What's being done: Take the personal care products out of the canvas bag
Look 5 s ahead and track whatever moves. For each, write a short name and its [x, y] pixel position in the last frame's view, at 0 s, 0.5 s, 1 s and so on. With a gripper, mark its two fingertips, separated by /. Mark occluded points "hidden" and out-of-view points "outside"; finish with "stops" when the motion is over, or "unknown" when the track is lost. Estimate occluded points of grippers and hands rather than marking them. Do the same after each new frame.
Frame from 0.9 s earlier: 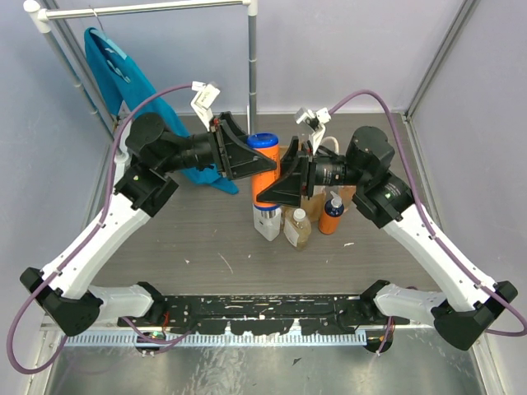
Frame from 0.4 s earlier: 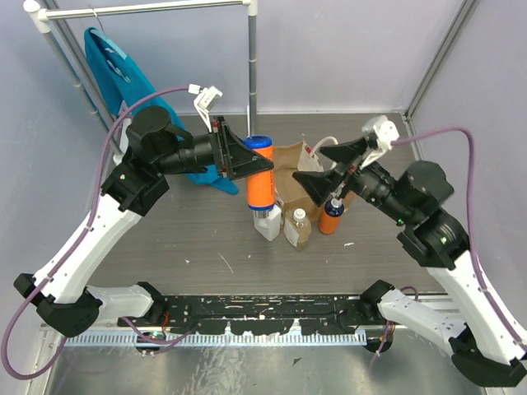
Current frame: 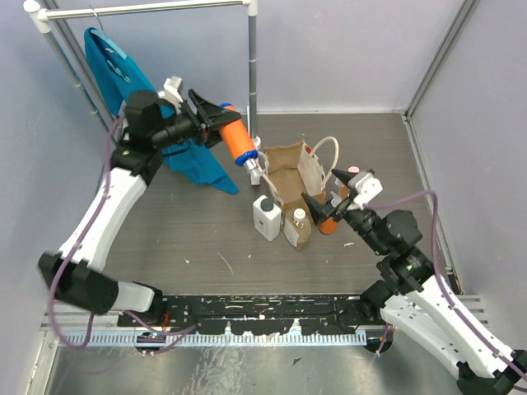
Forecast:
orange pump bottle with blue top: [238, 138] [247, 127] [239, 131] [239, 139] [233, 142] [221, 148] [208, 177] [215, 203] hidden [221, 216] [221, 216]
robot's left gripper: [238, 131]/[242, 118] [256, 132]/[253, 111] [245, 128]/[237, 106] [247, 138]/[240, 116] [246, 139]/[239, 116] [202, 141]/[213, 113] [124, 147]/[154, 128] [112, 150]/[143, 132] [120, 149]/[152, 133] [125, 148]/[156, 132] [130, 148]/[162, 134]
robot's right gripper: [302, 192]/[330, 169] [273, 200]/[297, 168] [252, 177]/[279, 147] [218, 154]/[246, 122] [216, 143]/[235, 120] [204, 151]/[219, 128] [194, 183]/[204, 161] [205, 207]/[215, 191] [210, 219]/[220, 204] [205, 217]/[223, 193] [250, 117]/[288, 104]

